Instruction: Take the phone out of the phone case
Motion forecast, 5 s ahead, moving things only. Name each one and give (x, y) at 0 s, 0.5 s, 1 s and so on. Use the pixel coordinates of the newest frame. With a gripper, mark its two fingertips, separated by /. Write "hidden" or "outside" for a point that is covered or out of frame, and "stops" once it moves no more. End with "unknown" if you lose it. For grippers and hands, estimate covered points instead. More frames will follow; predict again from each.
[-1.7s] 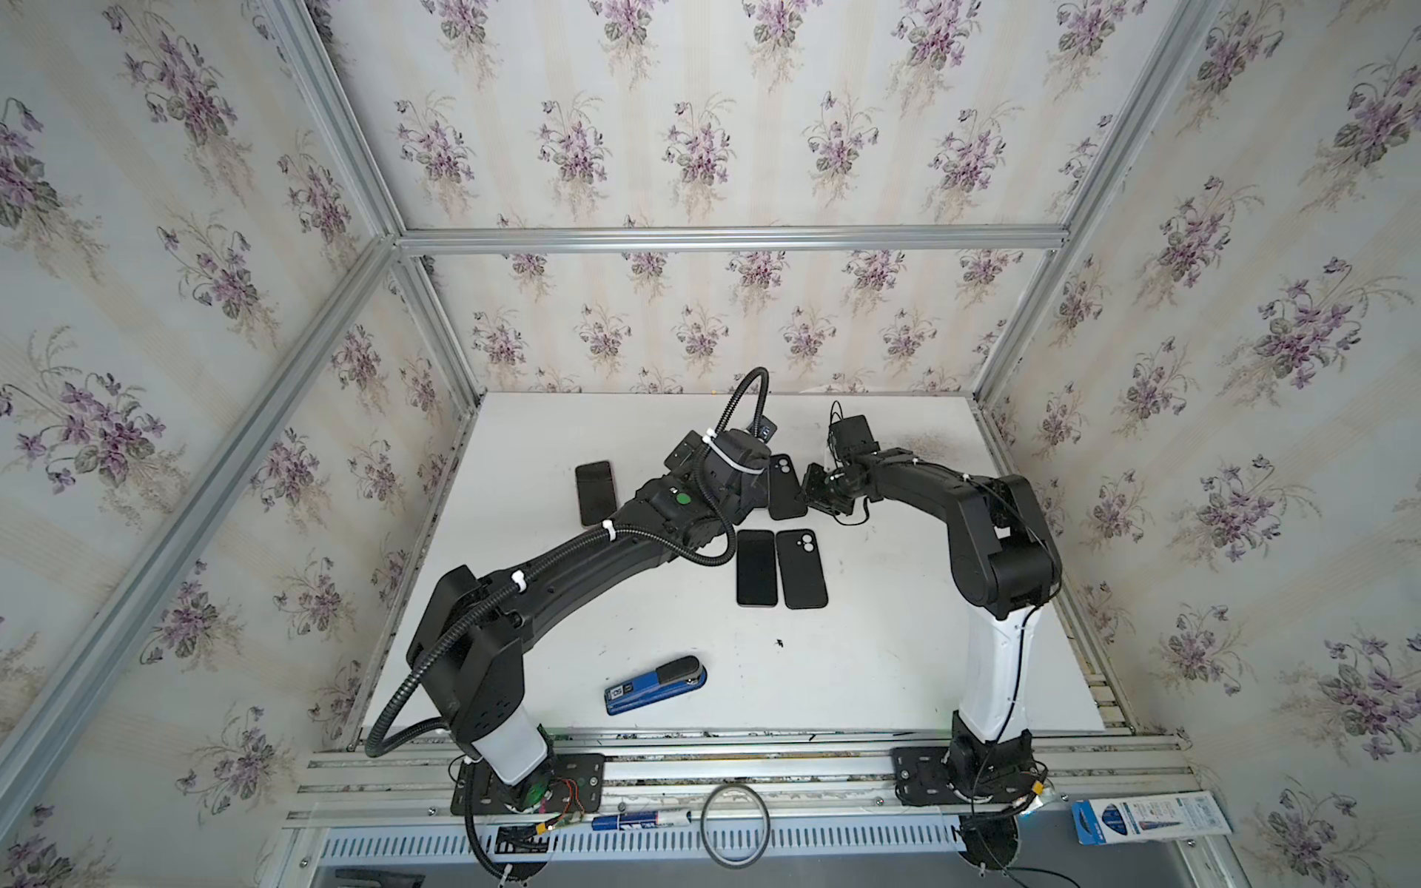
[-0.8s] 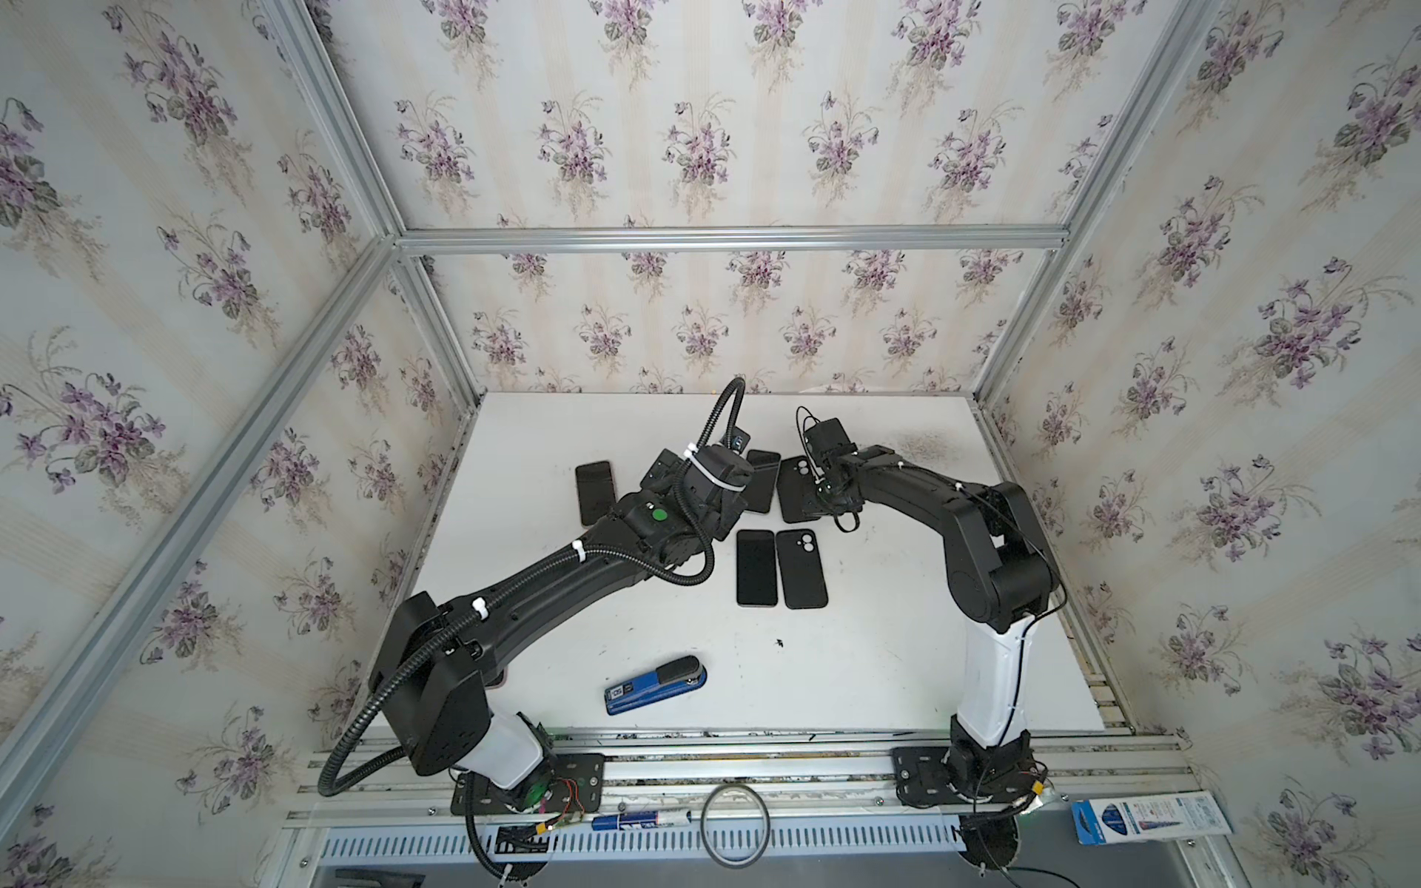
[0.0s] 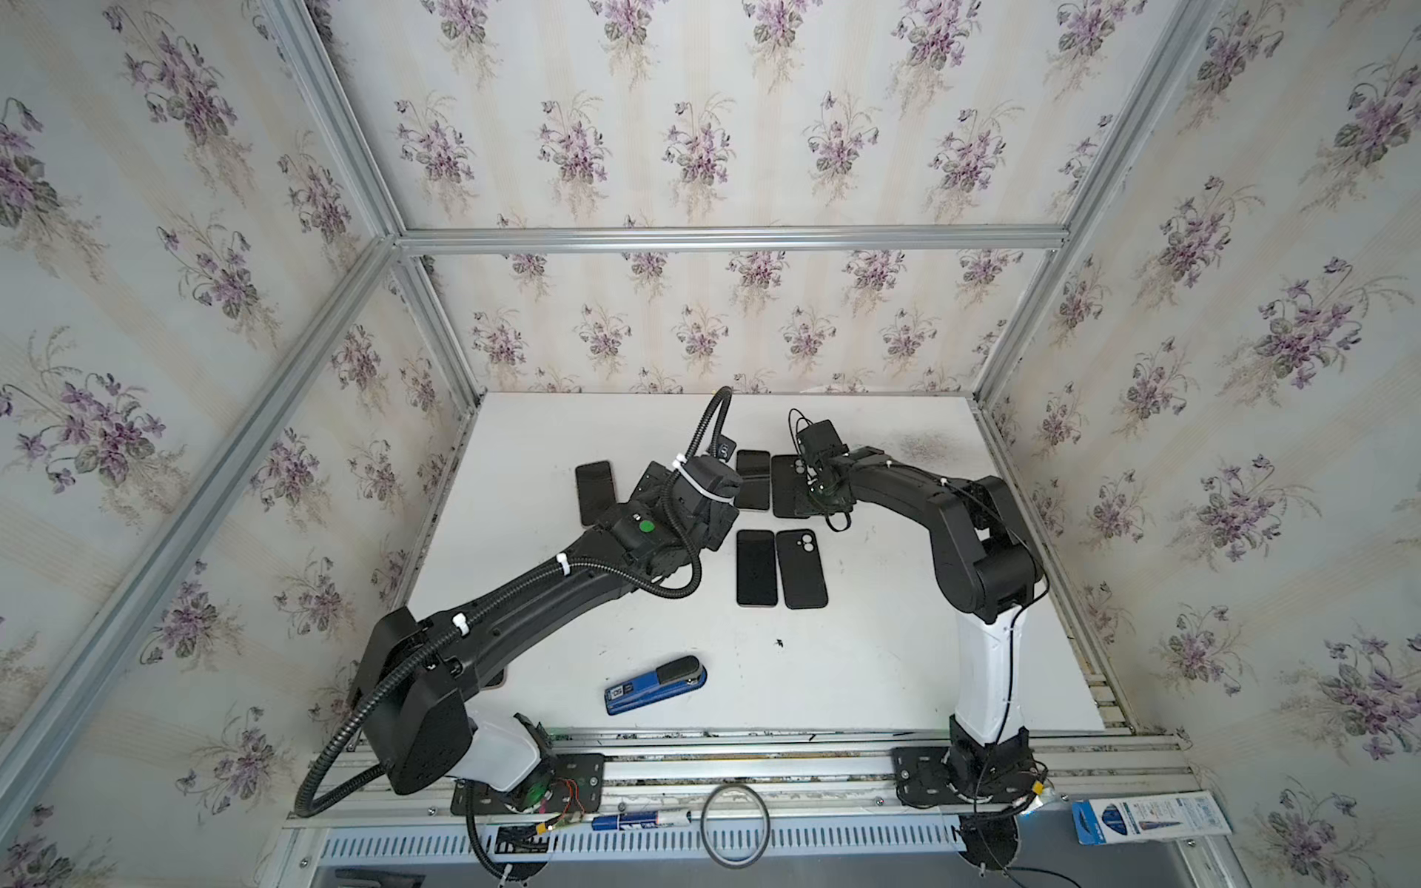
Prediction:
robot's left gripper: (662, 475)/(715, 506) (656, 487)/(711, 514) (629, 478)/(690, 496) (574, 474)/(642, 481) (549, 482)/(619, 486) (550, 491)/(617, 497) (552, 499)/(614, 502) (565, 493)/(622, 493) (564, 492)/(618, 486) (572, 486)/(624, 479) (576, 479)/(626, 472)
robot's right gripper: (811, 504)/(813, 504) (793, 502)/(820, 501) (801, 480)/(853, 476) (843, 486)/(901, 480) (874, 526)/(933, 520) (878, 559)/(936, 552) (873, 576)/(929, 570) (858, 578)/(911, 573) (848, 575)/(900, 572) (840, 570)/(890, 567) (832, 567)/(881, 563)

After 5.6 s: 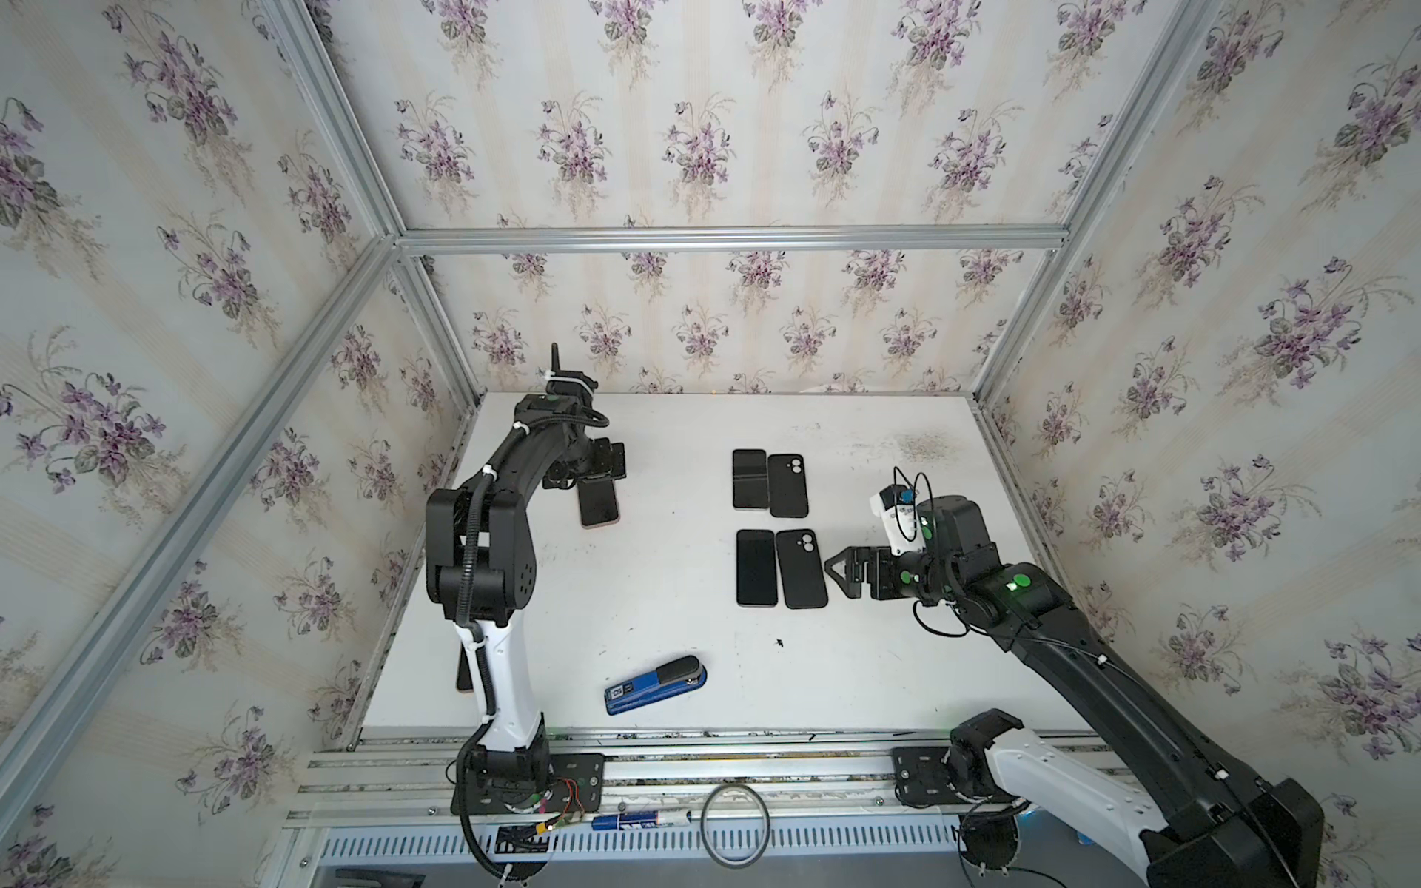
robot's right gripper: (826, 566)/(873, 564) (821, 563)/(867, 563) (817, 560)/(862, 562) (812, 553)/(855, 556) (811, 553)/(854, 556) (812, 552)/(855, 555) (813, 551)/(856, 555) (816, 554)/(859, 558) (816, 554)/(858, 558) (810, 550)/(852, 554) (805, 534)/(847, 536)

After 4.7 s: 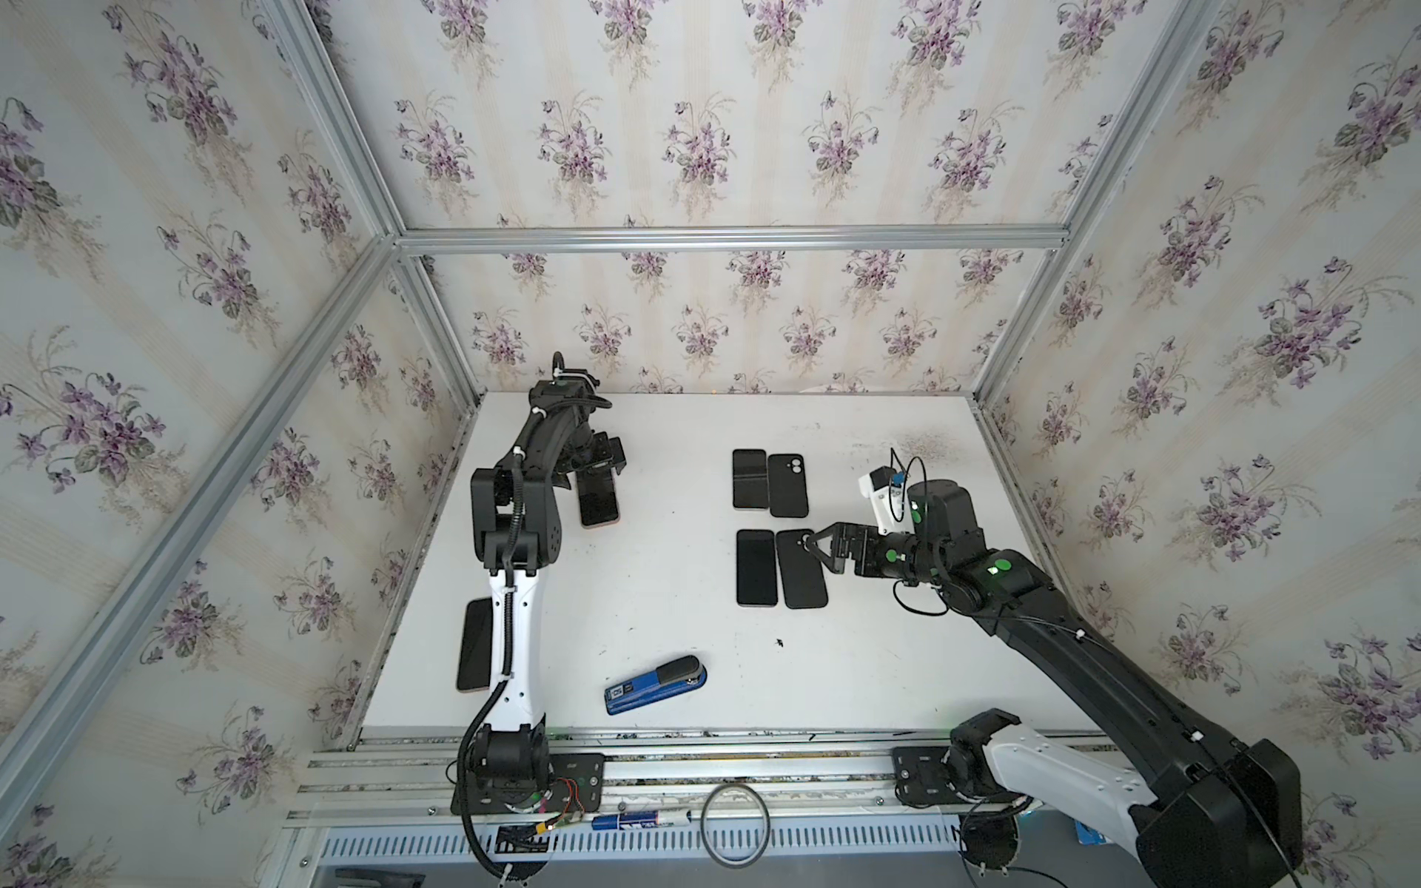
robot's left gripper: (573, 486)/(619, 472) (573, 488)/(619, 474) (579, 486)/(610, 476) (573, 494)/(616, 480) (583, 485)/(632, 480) (583, 478)/(632, 482) (593, 479)/(641, 483) (597, 498)/(645, 499) (598, 502)/(641, 503) (604, 506)/(637, 506) (595, 514)/(642, 516)
robot's right gripper: (807, 543)/(849, 547) (804, 534)/(845, 536) (804, 534)/(845, 536) (808, 533)/(849, 535) (808, 535)/(849, 537) (805, 531)/(846, 534) (805, 529)/(845, 533) (796, 517)/(835, 520) (798, 516)/(837, 516) (814, 517)/(854, 516) (816, 517)/(856, 515)

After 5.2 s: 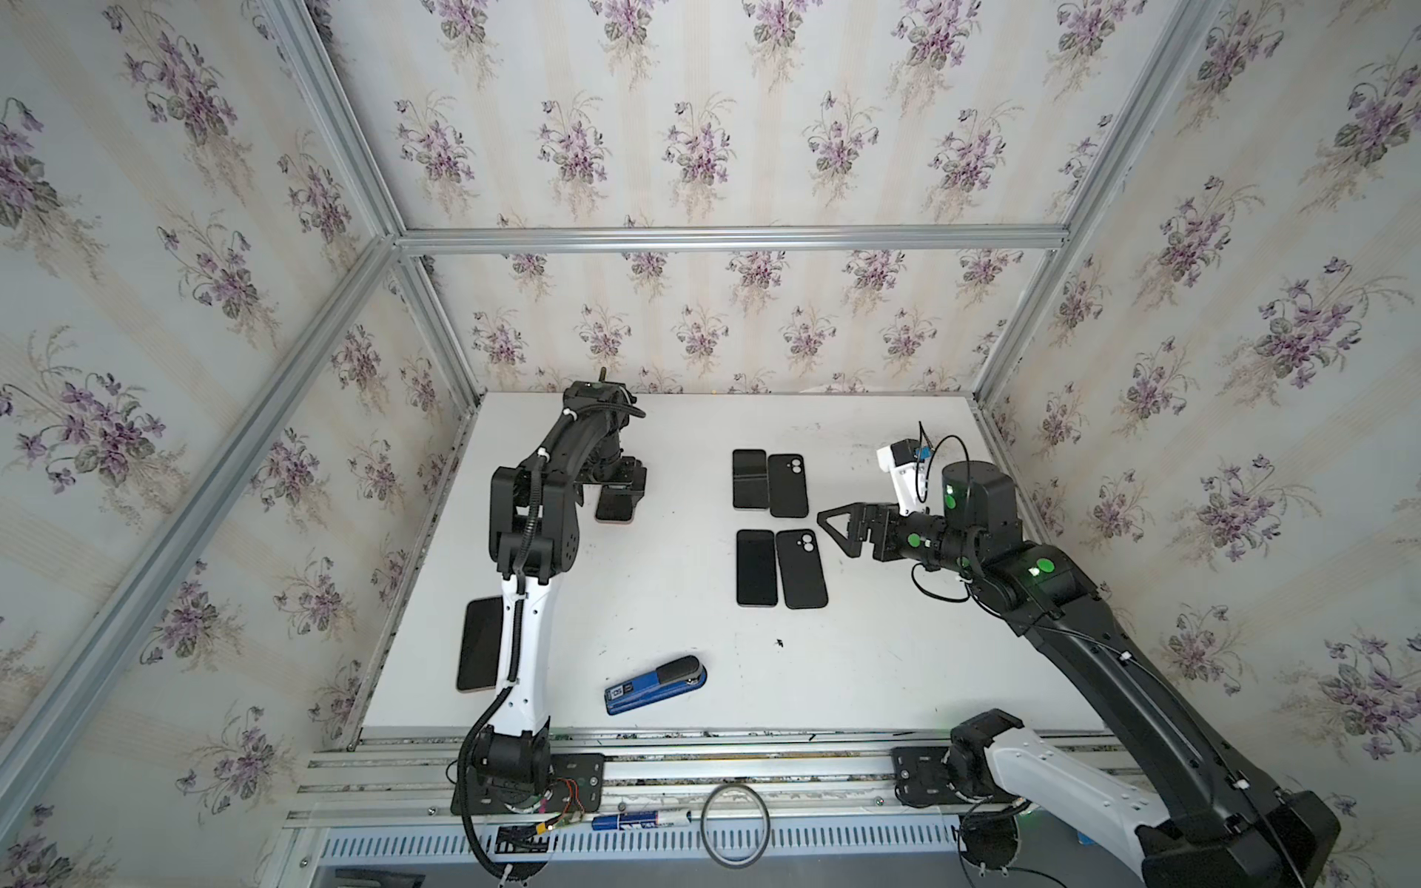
robot's left gripper: (587, 504)/(636, 506) (600, 510)/(648, 507) (604, 516)/(653, 513) (601, 515)/(644, 515) (600, 522)/(643, 522) (603, 525)/(639, 524) (595, 517)/(641, 518) (619, 483)/(666, 472) (610, 484)/(653, 464) (604, 490)/(646, 468) (612, 500)/(655, 479)

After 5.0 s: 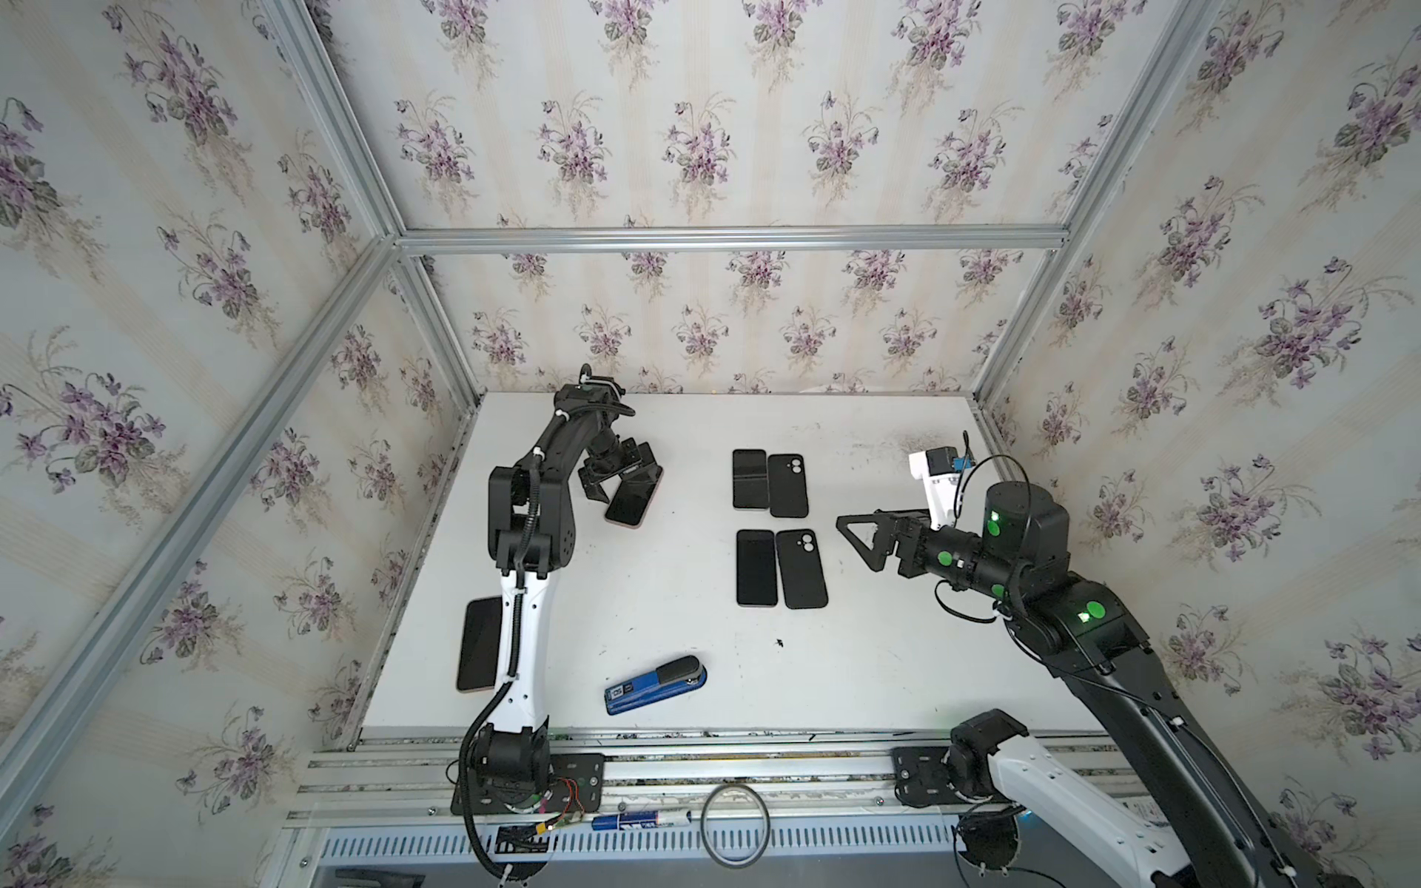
phone in pink case: (633, 493) (642, 493) (643, 495) (642, 502) (643, 513) (669, 510) (699, 504) (716, 505) (719, 502) (735, 495) (783, 474)
robot's left gripper: (612, 500)/(655, 479) (622, 503)/(668, 489) (623, 505)/(669, 497) (627, 507)/(666, 502) (624, 523)/(663, 519) (646, 519)/(685, 512) (682, 510)/(722, 504) (699, 511)/(740, 504) (704, 509)/(745, 502) (707, 489)/(758, 482) (718, 437)/(763, 465)
robot's right gripper: (839, 520)/(876, 516) (841, 521)/(879, 516) (842, 522)/(880, 515) (841, 524)/(878, 518) (822, 534)/(857, 535) (773, 559)/(804, 557) (720, 554)/(750, 549) (708, 538)/(733, 538) (712, 532)/(722, 533) (727, 526)/(730, 526) (789, 497)/(792, 496)

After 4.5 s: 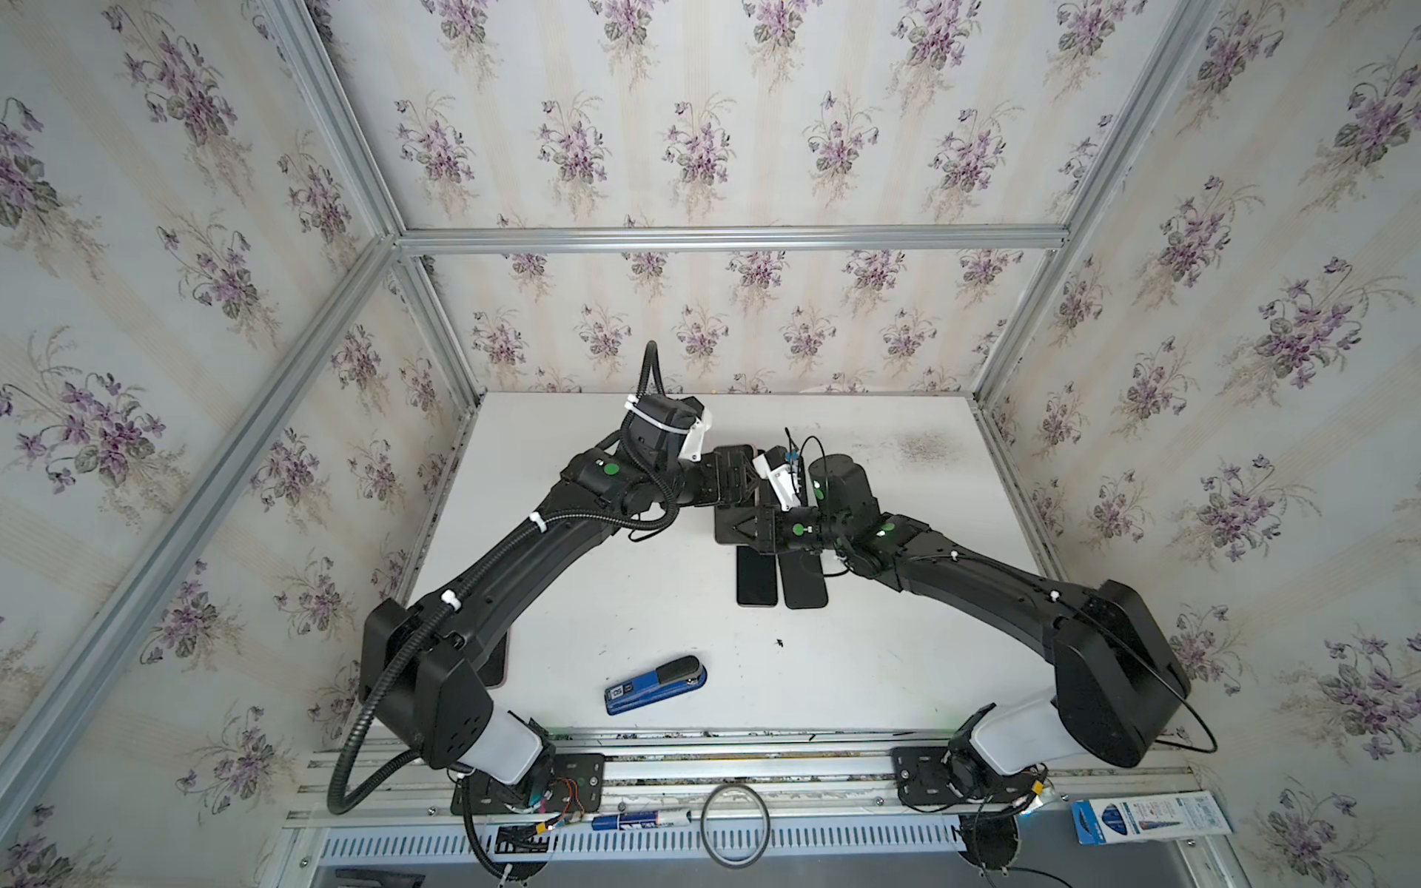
phone in pink case: (735, 495) (783, 474) (799, 481) (793, 503) (785, 485) (771, 423) (770, 396) (778, 397) (779, 396) (781, 408) (768, 412)
robot's left gripper: (707, 489)/(758, 482) (718, 437)/(763, 465) (762, 464)/(782, 509) (781, 481)/(786, 500) (784, 487)/(785, 492) (734, 390)/(738, 390) (747, 383)/(750, 381) (749, 381)/(751, 379) (750, 382)/(752, 380) (756, 387)/(758, 385) (751, 394)/(753, 391)
robot's right gripper: (727, 526)/(730, 526) (789, 497)/(792, 496) (782, 513)/(782, 508) (776, 537)/(775, 531) (776, 546)/(775, 522) (819, 485)/(831, 469) (811, 464)/(805, 455) (805, 465)/(798, 458) (800, 461)/(796, 456) (792, 478)/(790, 475) (794, 510)/(803, 491)

